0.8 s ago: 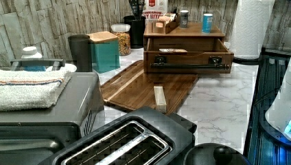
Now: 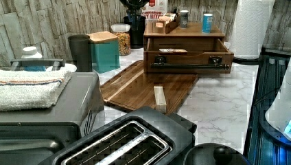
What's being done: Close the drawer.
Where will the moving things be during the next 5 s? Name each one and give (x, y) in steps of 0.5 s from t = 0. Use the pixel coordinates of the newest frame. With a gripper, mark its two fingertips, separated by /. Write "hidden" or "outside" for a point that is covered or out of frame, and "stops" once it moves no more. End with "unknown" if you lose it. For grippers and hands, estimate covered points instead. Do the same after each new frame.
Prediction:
wooden drawer with black handle: (187, 57) (187, 57) (187, 57) (187, 57) (187, 57) (187, 57) (187, 57) (187, 57) (187, 55) (185, 52) (184, 49)
robot gripper: (137, 31)/(136, 28) (144, 46)/(143, 43) (156, 62)/(156, 59) (177, 74)/(176, 72) (176, 72)/(175, 70) (180, 73)/(179, 71) (186, 76)/(186, 73) (193, 79)/(192, 76) (194, 78)/(193, 75) (186, 71)/(185, 68) (178, 64)/(177, 62)

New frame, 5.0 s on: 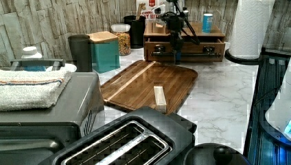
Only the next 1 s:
robot gripper: (178, 64)/(177, 62) (175, 61)/(175, 59) (172, 58)/(172, 56)

